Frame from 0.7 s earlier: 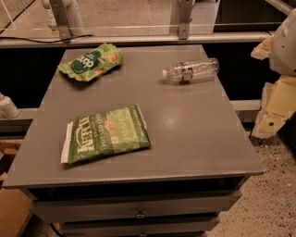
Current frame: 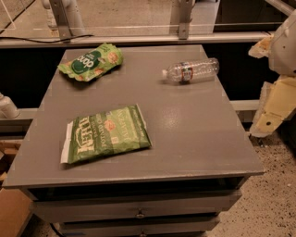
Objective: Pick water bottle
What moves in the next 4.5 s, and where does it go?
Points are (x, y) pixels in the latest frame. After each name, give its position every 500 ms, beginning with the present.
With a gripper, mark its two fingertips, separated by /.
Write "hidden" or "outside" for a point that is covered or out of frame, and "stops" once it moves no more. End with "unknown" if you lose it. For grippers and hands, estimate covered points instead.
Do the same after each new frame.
robot gripper: (255, 135)/(250, 54) (236, 121)/(237, 45) (222, 109)/(224, 38) (208, 97)/(210, 33) (195, 86)/(197, 27) (193, 88)/(193, 35) (191, 90)/(189, 44) (190, 89)/(187, 55) (192, 84)/(190, 61) (192, 80)/(191, 59)

